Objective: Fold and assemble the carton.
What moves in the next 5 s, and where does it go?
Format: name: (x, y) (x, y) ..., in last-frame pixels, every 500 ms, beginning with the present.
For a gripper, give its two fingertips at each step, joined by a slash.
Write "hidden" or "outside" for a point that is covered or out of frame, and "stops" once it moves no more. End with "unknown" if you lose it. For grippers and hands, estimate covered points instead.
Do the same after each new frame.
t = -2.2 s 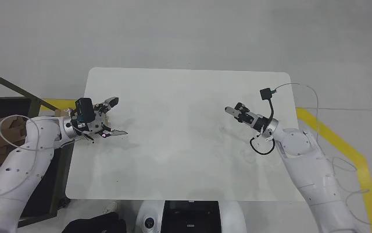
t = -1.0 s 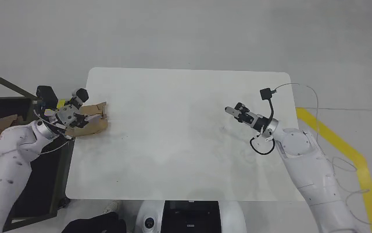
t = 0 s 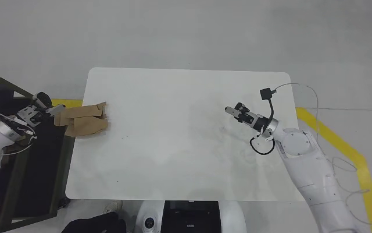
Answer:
brown cardboard carton: (83, 119) (83, 119) (83, 119) (83, 119) (83, 119) (86, 112) (90, 103) (118, 97) (154, 98) (176, 114) (181, 125)
robot's left gripper: (47, 96)/(64, 107) (33, 101)/(49, 100) (12, 117)/(33, 106) (31, 131)/(50, 118) (48, 127)/(62, 113) (60, 117)/(64, 111) (60, 92)/(60, 92) (90, 77)/(90, 76) (133, 74)/(133, 74) (161, 83)/(161, 83) (164, 97)/(164, 97)

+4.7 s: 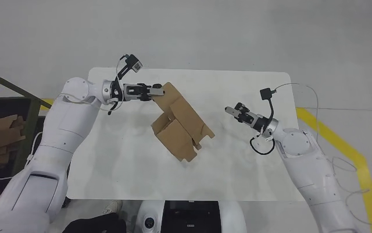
brown cardboard carton: (181, 123) (181, 127) (181, 128) (186, 130) (194, 134) (191, 134) (193, 124) (198, 107) (200, 98) (204, 92) (210, 90)
robot's left gripper: (165, 92)/(165, 92) (164, 97)/(164, 97) (164, 97)/(164, 97) (172, 97)/(172, 97) (183, 101)/(183, 101) (180, 103)/(180, 103) (177, 98)/(175, 94) (158, 92)/(155, 84) (171, 97)/(168, 86) (171, 95)/(168, 83) (179, 98)/(180, 85)
robot's right gripper: (226, 109)/(232, 107) (226, 109)/(232, 107) (225, 113)/(228, 111) (226, 124)/(215, 125) (215, 130)/(206, 132) (203, 133)/(201, 134) (200, 134)/(200, 134) (209, 109)/(209, 109) (211, 102)/(211, 102) (212, 102)/(212, 102) (217, 95)/(217, 95)

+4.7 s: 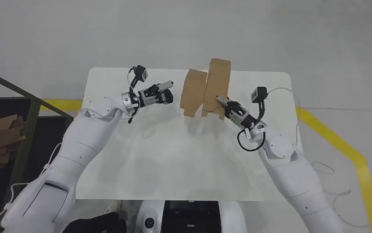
brown cardboard carton: (208, 89) (211, 90) (214, 90) (212, 92) (205, 99) (204, 115) (206, 121) (209, 117) (214, 110) (219, 103) (219, 104)
robot's left gripper: (172, 95)/(172, 82) (182, 99)/(184, 85) (192, 93)/(193, 85) (196, 87)/(196, 87) (186, 91)/(186, 91) (188, 109)/(188, 109) (190, 110)/(190, 110) (188, 104)/(188, 99) (186, 95)/(184, 79) (194, 96)/(193, 81) (199, 95)/(199, 85)
robot's right gripper: (217, 96)/(217, 96) (218, 95)/(218, 95) (221, 97)/(221, 97) (219, 97)/(219, 98) (232, 98)/(225, 107) (236, 117)/(226, 119) (224, 122)/(220, 122) (223, 118)/(223, 118) (233, 105)/(233, 105) (231, 110)/(231, 110) (232, 111)/(232, 111)

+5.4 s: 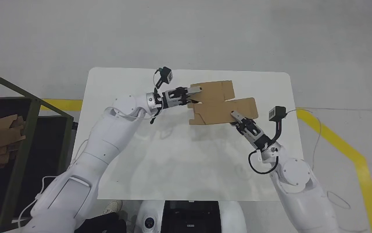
brown cardboard carton: (220, 104) (218, 105) (216, 105) (213, 108) (209, 111) (211, 117) (211, 121) (211, 123) (210, 123) (210, 124) (212, 128)
robot's left gripper: (200, 95)/(201, 88) (201, 95)/(202, 89) (201, 93)/(202, 91) (198, 90)/(198, 88) (192, 91)/(192, 91) (200, 103)/(200, 103) (203, 106)/(203, 106) (202, 108)/(203, 108) (201, 108)/(201, 108) (196, 106)/(198, 100) (181, 108)/(182, 99)
robot's right gripper: (232, 111)/(232, 111) (230, 112)/(230, 112) (229, 112)/(229, 112) (236, 107)/(231, 114) (246, 120)/(238, 121) (240, 130)/(227, 127) (232, 133)/(222, 130) (229, 130)/(225, 128) (223, 130)/(223, 130) (224, 130)/(224, 130) (228, 134)/(228, 134)

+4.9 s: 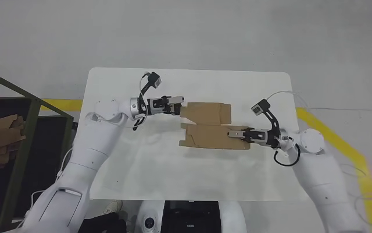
brown cardboard carton: (212, 127) (212, 130) (212, 132) (210, 133) (209, 134) (208, 134) (208, 133) stops
robot's left gripper: (181, 107)/(183, 98) (181, 108)/(182, 99) (184, 116)/(185, 105) (184, 117)/(184, 105) (189, 117)/(189, 106) (190, 118)/(194, 108) (194, 118)/(197, 111) (193, 120)/(197, 116) (195, 121)/(195, 121) (196, 118)/(196, 118) (197, 119)/(197, 119)
robot's right gripper: (227, 133)/(227, 133) (228, 134)/(228, 134) (227, 138)/(227, 138) (226, 139)/(225, 139) (222, 140)/(222, 140) (221, 139)/(221, 139) (222, 138)/(222, 138) (223, 138)/(223, 138) (223, 138)/(223, 138) (226, 134)/(226, 136) (257, 121)/(245, 123)

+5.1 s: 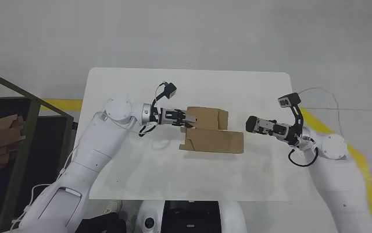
brown cardboard carton: (210, 132) (210, 135) (212, 137) (209, 131) (206, 125) (206, 124) (209, 125) stops
robot's left gripper: (197, 120)/(197, 120) (199, 123)/(199, 123) (200, 124)/(200, 124) (200, 125)/(200, 124) (191, 116)/(191, 116) (192, 115)/(192, 115) (193, 115)/(193, 115) (185, 116)/(188, 108) (184, 113)/(186, 102) (190, 112)/(191, 102) (193, 110)/(195, 108)
robot's right gripper: (260, 122)/(245, 122) (246, 127)/(225, 127) (240, 126)/(220, 129) (251, 117)/(223, 125) (253, 125)/(242, 128) (235, 139)/(228, 141) (229, 138)/(229, 138) (230, 137)/(230, 137) (229, 139)/(229, 139) (230, 137)/(229, 137) (230, 135)/(230, 135)

